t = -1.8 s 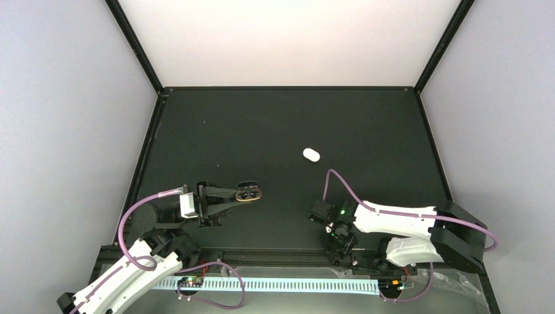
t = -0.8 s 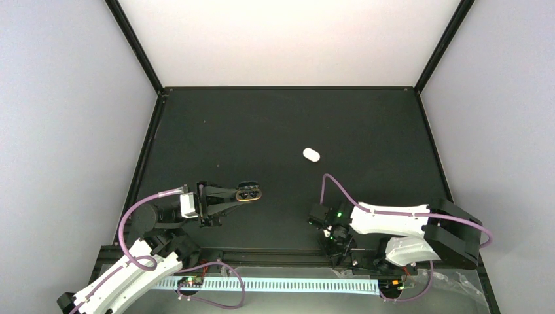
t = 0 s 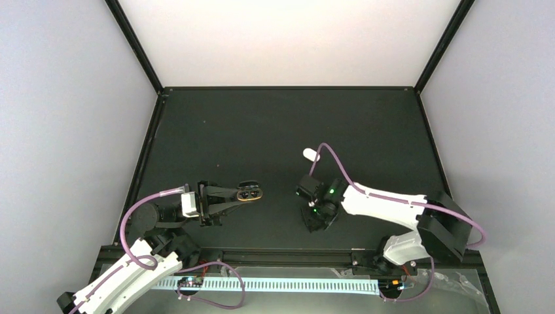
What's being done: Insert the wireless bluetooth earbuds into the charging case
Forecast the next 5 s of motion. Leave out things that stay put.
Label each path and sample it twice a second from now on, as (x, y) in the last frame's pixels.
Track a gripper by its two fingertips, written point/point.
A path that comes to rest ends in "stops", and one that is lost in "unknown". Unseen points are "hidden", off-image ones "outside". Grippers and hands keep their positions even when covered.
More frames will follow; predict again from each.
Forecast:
black earbud: (311, 230) (294, 205) (293, 205) (291, 205) (293, 200) (294, 196) stops
right gripper: (309, 229)/(314, 230) (291, 204)/(297, 205) (290, 204)/(295, 205) (289, 204)/(294, 205) (290, 198)/(295, 199) (292, 194)/(297, 195) (293, 193)/(299, 194) (293, 193)/(299, 194) (290, 191)/(299, 193) stops

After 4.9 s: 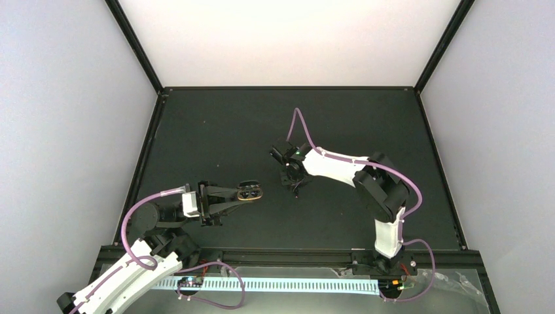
black charging case with gold rim: (250, 191) (250, 191) (250, 191) (249, 191) (248, 193) (248, 193) (248, 193) (248, 192) (248, 191) (247, 189) (262, 177)
black earbud: (297, 196) (297, 196) (297, 196) (297, 196) (297, 197) (298, 199) (299, 199) (299, 195) (297, 184) (303, 167) (306, 164)
left gripper: (248, 192)/(248, 200) (248, 192)/(248, 200) (248, 192)/(248, 200) (247, 192)/(247, 201) (246, 193)/(246, 202) (246, 193)/(246, 202) (246, 193)/(246, 202) (246, 192)/(246, 202) (246, 192)/(246, 201) (246, 189)/(246, 199) (260, 177)/(261, 187)
right gripper: (289, 190)/(297, 193) (290, 191)/(298, 193) (292, 192)/(298, 194) (293, 193)/(298, 195) (294, 194)/(299, 196) (295, 196)/(300, 197) (295, 197)/(300, 198) (296, 193)/(300, 194) (295, 182)/(299, 184) (302, 165)/(304, 169) (305, 161)/(306, 165)

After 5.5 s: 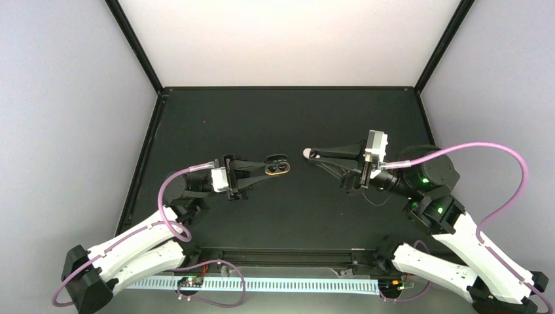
black charging case with gold rim: (277, 165) (281, 162) (282, 161) (282, 161) (283, 162) (284, 160) (284, 158) stops
black earbud: (309, 160) (300, 165) (294, 163) stops
left gripper: (275, 165)/(276, 175) (278, 162)/(279, 172) (280, 161)/(281, 171) (280, 161)/(281, 172) (281, 162)/(281, 173) (281, 160)/(282, 171) (282, 158)/(283, 170) stops
right gripper: (309, 156)/(309, 161) (301, 160)/(300, 167) (295, 158)/(294, 165) stops

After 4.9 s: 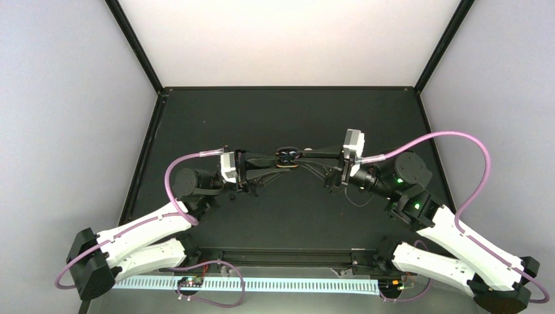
black charging case with gold rim: (288, 157) (289, 154) (290, 150) (290, 149) (284, 149) (282, 163) (275, 198) (275, 196) (281, 180) (285, 181) (286, 186)
black earbud: (296, 160) (297, 157) (299, 153) (302, 174) (322, 219) (335, 243) stops
left gripper: (285, 158)/(286, 168) (286, 155)/(287, 165) (288, 152)/(289, 161) (287, 151)/(288, 160) (281, 151)/(283, 160) (279, 163)/(281, 174) (275, 192)/(272, 204) (275, 189)/(274, 201) (279, 176)/(280, 187) (282, 177)/(283, 189) (284, 182)/(284, 194)
right gripper: (297, 155)/(295, 162) (298, 152)/(296, 159) (300, 147)/(298, 154) (300, 145)/(299, 154) (314, 139)/(305, 156) (331, 137)/(315, 158) (341, 143)/(322, 161) (328, 147)/(312, 169) (308, 154)/(299, 183) (300, 157)/(293, 185) (300, 153)/(291, 181)

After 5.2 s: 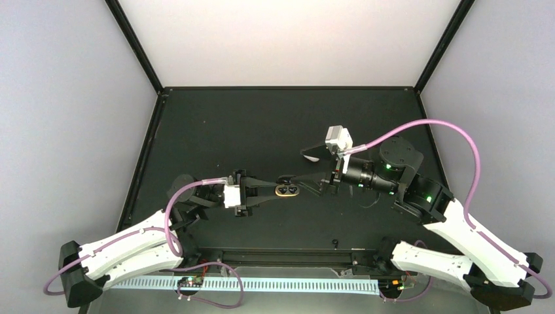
black charging case with gold rim: (287, 187) (281, 195) (278, 197) (282, 194) (287, 189) (290, 188) (292, 188) (293, 187) (289, 187) stops
right gripper: (300, 152)/(290, 180) (311, 151)/(302, 181) (301, 164)/(297, 193) (289, 179)/(288, 201) (291, 184)/(289, 196) (294, 183)/(292, 194) (296, 182)/(294, 194) (297, 182)/(295, 194) (300, 168)/(295, 194) (303, 160)/(296, 189) (307, 152)/(297, 181)

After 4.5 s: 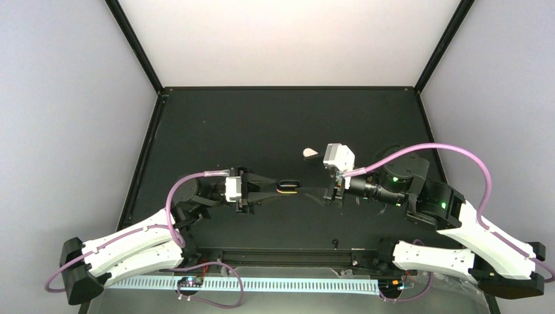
black charging case with gold rim: (288, 186) (288, 188) (281, 195) (265, 208) (253, 221) (256, 222) stops
black earbud: (335, 243) (335, 243) (335, 243) (335, 243) (335, 243) (335, 243) (335, 243) (335, 244) (335, 245) (327, 235) (313, 217)
left gripper: (285, 182)/(285, 194) (284, 186)/(284, 198) (279, 191)/(279, 203) (262, 204)/(262, 215) (250, 217)/(250, 228) (253, 218)/(253, 229) stops
right gripper: (304, 160)/(297, 189) (307, 152)/(297, 180) (308, 157)/(298, 186) (312, 169)/(302, 192) (311, 195)/(301, 208) (327, 217)/(324, 231) (328, 233)/(334, 243) (329, 240)/(337, 245) (331, 243)/(337, 245) (324, 234)/(330, 235) (311, 216)/(316, 217)

